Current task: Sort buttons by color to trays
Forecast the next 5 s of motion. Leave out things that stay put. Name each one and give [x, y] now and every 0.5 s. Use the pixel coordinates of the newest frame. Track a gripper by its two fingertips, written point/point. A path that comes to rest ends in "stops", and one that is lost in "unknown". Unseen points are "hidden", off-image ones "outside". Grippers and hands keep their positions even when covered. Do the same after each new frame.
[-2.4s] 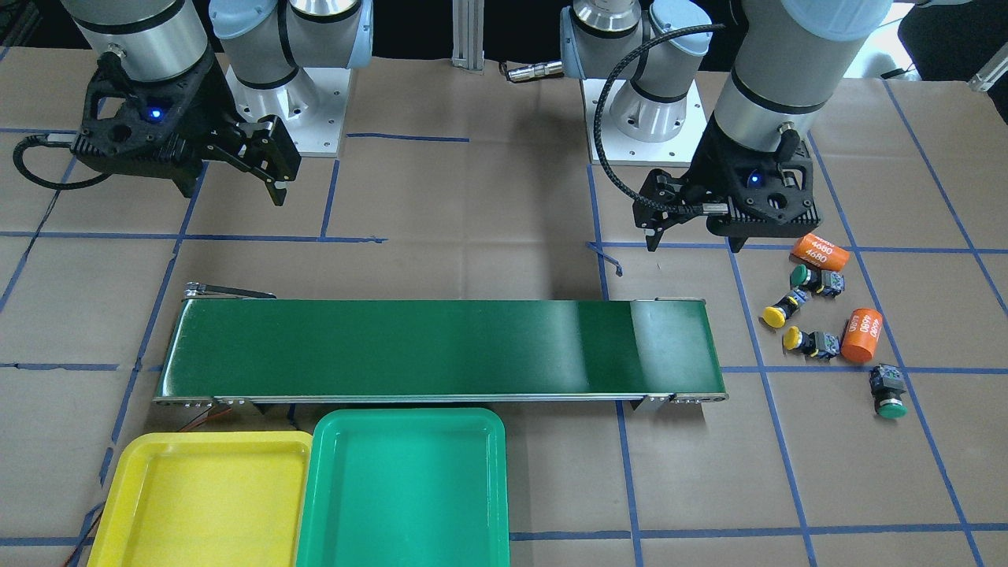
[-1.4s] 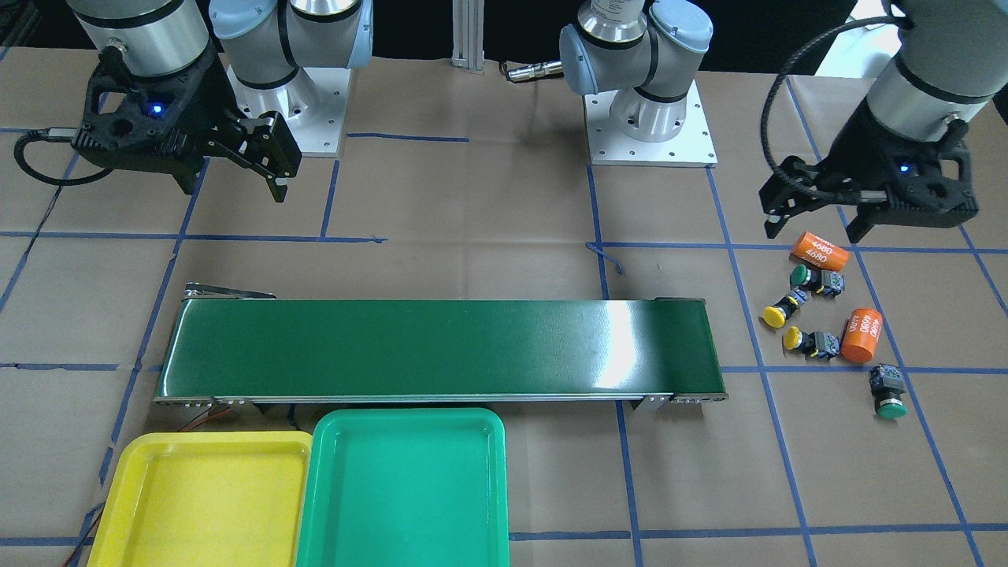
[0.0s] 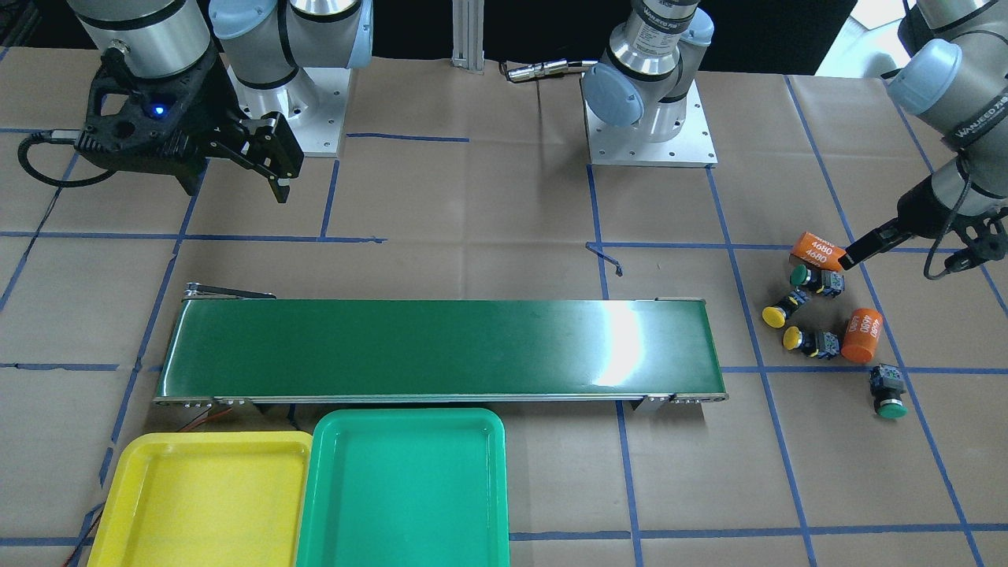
orange cylinder: [821, 250] [821, 248] [822, 246] [830, 247] [861, 259] [834, 277] [753, 301] [671, 325] [615, 338] [592, 336] [566, 335]
robot's left gripper: [878, 249]/[840, 266] [851, 242]/[820, 264] [832, 236]/[806, 259] [827, 246]/[810, 261] [853, 253]/[837, 266] [873, 289]/[853, 305] [764, 325]/[754, 350] [654, 339]/[647, 368] [619, 326]/[612, 354] [628, 321]/[617, 360] [713, 325]/[692, 369]
robot's right gripper: [282, 198]/[200, 191] [282, 198]/[200, 191] [282, 198]/[200, 191] [282, 198]/[200, 191] [282, 198]/[200, 191] [282, 198]/[201, 191] [282, 198]/[200, 191] [282, 197]/[200, 191] [287, 192]/[204, 210] [286, 186]/[227, 237] [280, 193]/[255, 255]

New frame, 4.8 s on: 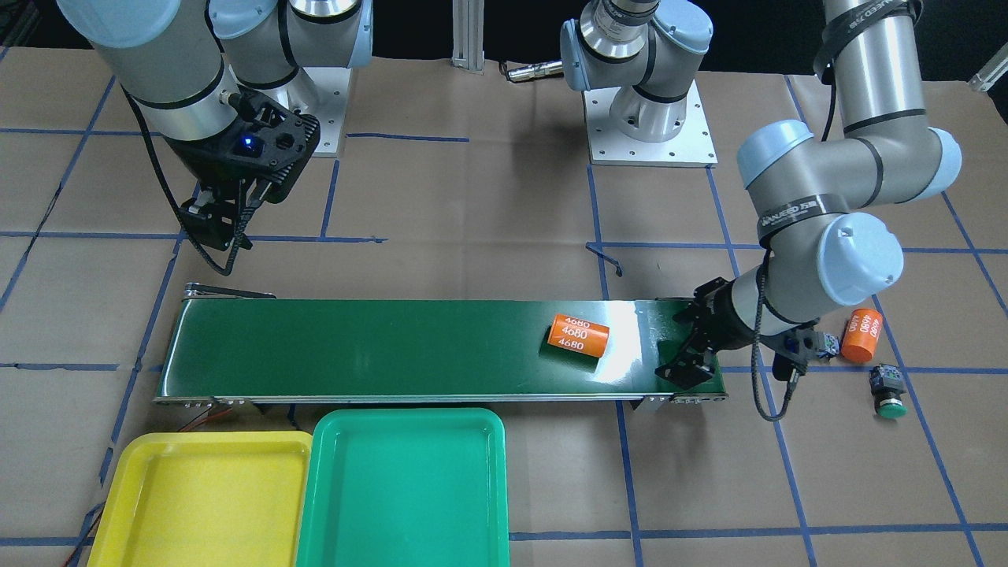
orange cylinder: [578, 335] [545, 335] [511, 335] [478, 335] [445, 335] [411, 335] [377, 335] [342, 334] [307, 334] [271, 334] [234, 334]
orange cylinder: [862, 334] [862, 334] [862, 334] [862, 334] [868, 342] [815, 352] [752, 362] [689, 372] [652, 355] [623, 331] [598, 333]
robot's left gripper: [676, 323]/[659, 371] [788, 326]/[755, 357] [873, 339]/[823, 338] [904, 352]/[854, 329] [886, 356]/[842, 331] [880, 355]/[854, 342] [844, 382]/[816, 362] [720, 398]/[703, 368] [646, 373]/[637, 343] [631, 349]/[623, 320] [639, 360]/[625, 313]
robot's right gripper: [283, 186]/[246, 246] [279, 212]/[270, 276] [305, 227]/[309, 288] [322, 227]/[328, 287] stops

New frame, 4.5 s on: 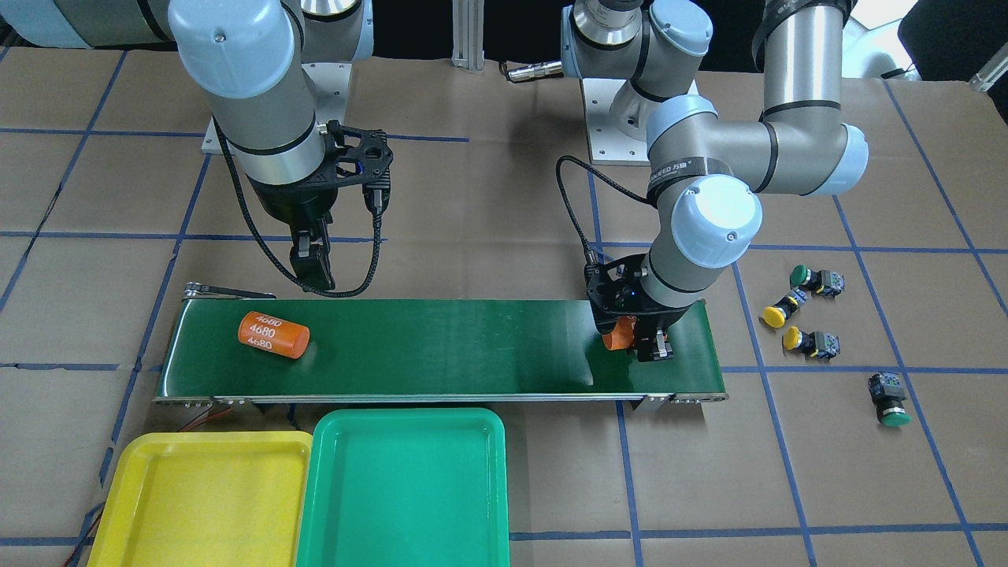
orange cylinder: [272, 334] [235, 334] [198, 334] [161, 334] [119, 326] stops
orange cylinder: [624, 331] [599, 333] [574, 335] [549, 337] [518, 337] [483, 338] [448, 338] [415, 339] [380, 339] [344, 339] [310, 338]
green push button: [817, 280] [817, 280] [817, 280] [817, 280] [817, 280] [817, 280] [817, 280] [817, 280] [825, 286] [841, 302] [750, 328]
robot's left gripper: [631, 349]/[623, 321] [638, 359]/[624, 313] [678, 364]/[656, 309] [769, 334]/[732, 282] [830, 319]/[796, 268] [840, 302]/[813, 255] [829, 309]/[817, 264] [823, 307]/[815, 269] [832, 303]/[825, 282] [849, 320]/[839, 298] [778, 351]/[767, 326]

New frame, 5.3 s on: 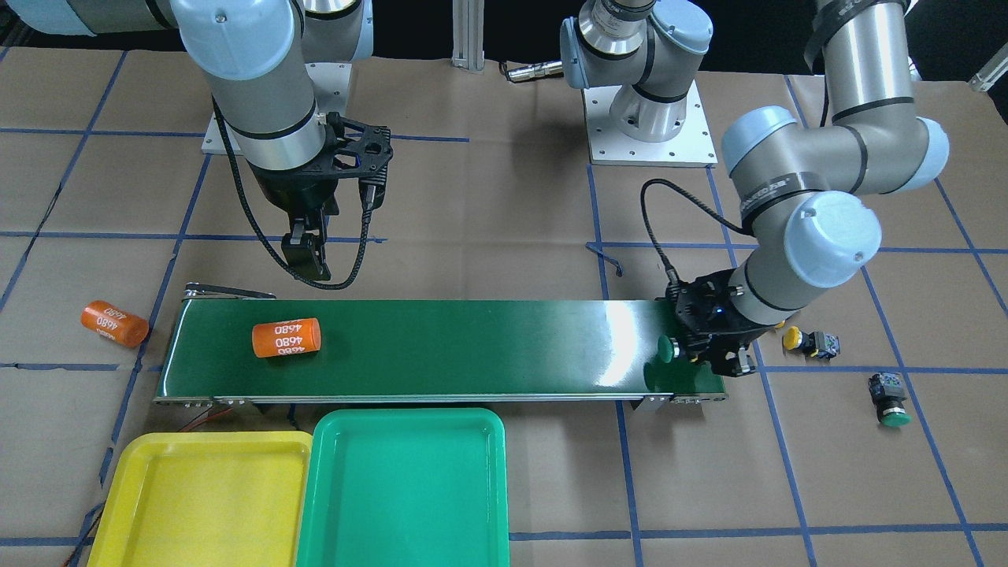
orange cylinder: [287, 337] [253, 336] [219, 336] [185, 340] [151, 358] [116, 376] [97, 387] stops
green push button: [687, 346] [655, 347] [623, 348] [591, 348] [558, 348] [526, 348] [494, 348] [463, 347] [440, 369] [419, 399] [408, 471]
yellow push button: [811, 342] [811, 342] [811, 342] [811, 342] [811, 342] [811, 342] [813, 341] [818, 339] [776, 339] [719, 339] [682, 342]
robot's left gripper: [703, 359]/[693, 334] [671, 359]/[661, 328] [764, 372]/[740, 315] [835, 356]/[821, 302] [835, 351]/[824, 302] [820, 364]/[815, 316] [811, 362]/[808, 327] [816, 356]/[814, 335] [802, 354]/[797, 331] [734, 354]/[727, 329] [684, 355]/[676, 330]
robot's right gripper: [332, 217]/[323, 276] [332, 217]/[323, 277] [335, 218]/[326, 278] [358, 235]/[352, 294] [451, 296]/[451, 352] [518, 327]/[519, 382] [500, 328]/[504, 383] [456, 324]/[454, 376] [434, 337]/[431, 362] [415, 372]/[414, 398] [397, 470]/[394, 499]

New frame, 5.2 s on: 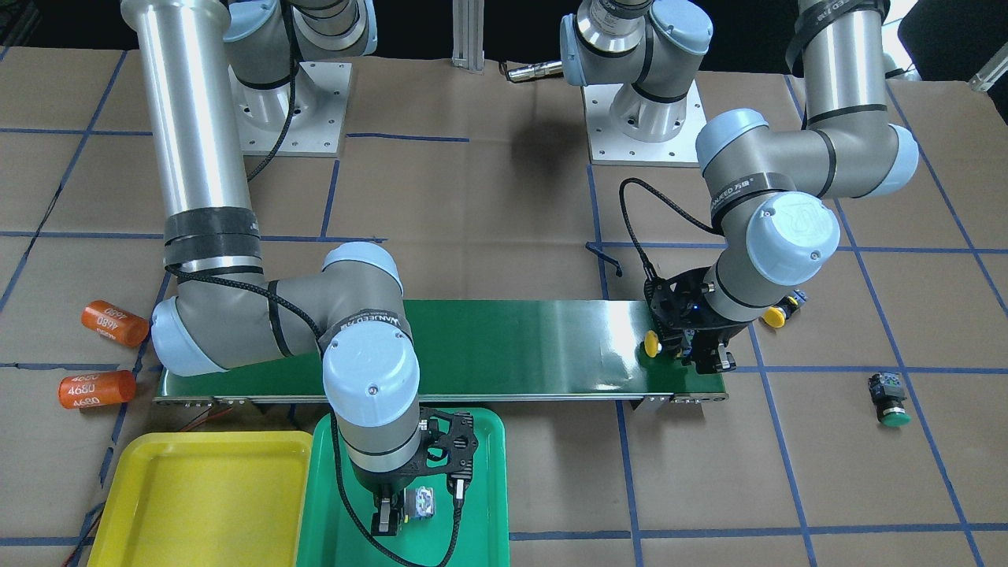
yellow push button: [673, 343] [640, 344] [607, 344] [575, 345] [541, 345] [508, 345] [473, 348] [429, 367] [348, 415] [247, 484] [200, 520]
yellow push button: [784, 307] [784, 307] [784, 307] [785, 308] [787, 308] [776, 298] [776, 299] [786, 306] [753, 323] [683, 342] [655, 342]
robot's left gripper: [685, 358]/[675, 327] [744, 362]/[718, 308] [809, 321]/[773, 274] [823, 336]/[788, 294] [809, 335]/[781, 299] [796, 324]/[768, 287] [787, 318]/[766, 290] [796, 316]/[782, 298] [769, 343]/[758, 320] [680, 358]/[674, 333] [667, 352]/[661, 326]
robot's right gripper: [398, 481]/[394, 518] [392, 449]/[383, 519] [383, 348]/[372, 418] [433, 295]/[422, 356] [513, 308]/[506, 362] [508, 317]/[506, 370] [469, 337]/[465, 379] [435, 357]/[432, 377] [334, 405]/[330, 428] [214, 494]/[208, 522] [186, 492]/[172, 546]

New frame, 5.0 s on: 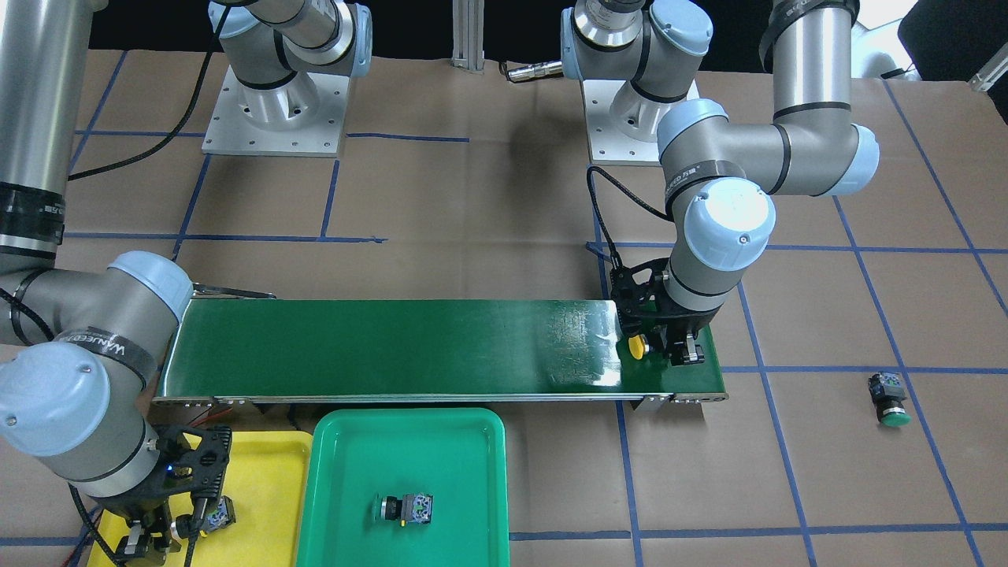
yellow push button: [655, 342] [620, 342] [586, 342] [554, 342] [521, 342] [489, 341] [450, 349] [367, 416] [285, 483] [233, 524] hidden
green push button: [888, 398] [888, 398] [888, 398] [888, 398] [888, 398] [886, 397] [871, 392] [780, 365] [690, 339] [627, 325] [617, 329]
robot's left gripper: [667, 352]/[661, 326] [734, 366]/[713, 311] [879, 357]/[830, 312] [930, 368]/[872, 343] [916, 390]/[861, 369] [894, 400]/[856, 385] [887, 394]/[862, 384] [813, 389]/[789, 369] [688, 362]/[677, 336] [636, 334]/[632, 309] [634, 338]/[627, 305]
robot's right gripper: [186, 492]/[172, 546] [278, 422]/[256, 494] [412, 338]/[398, 401] [480, 305]/[476, 363] [512, 298]/[515, 353] [493, 316]/[498, 368] [464, 331]/[464, 382] [429, 359]/[427, 384] [322, 428]/[321, 457] [239, 538]/outside [222, 550]/outside

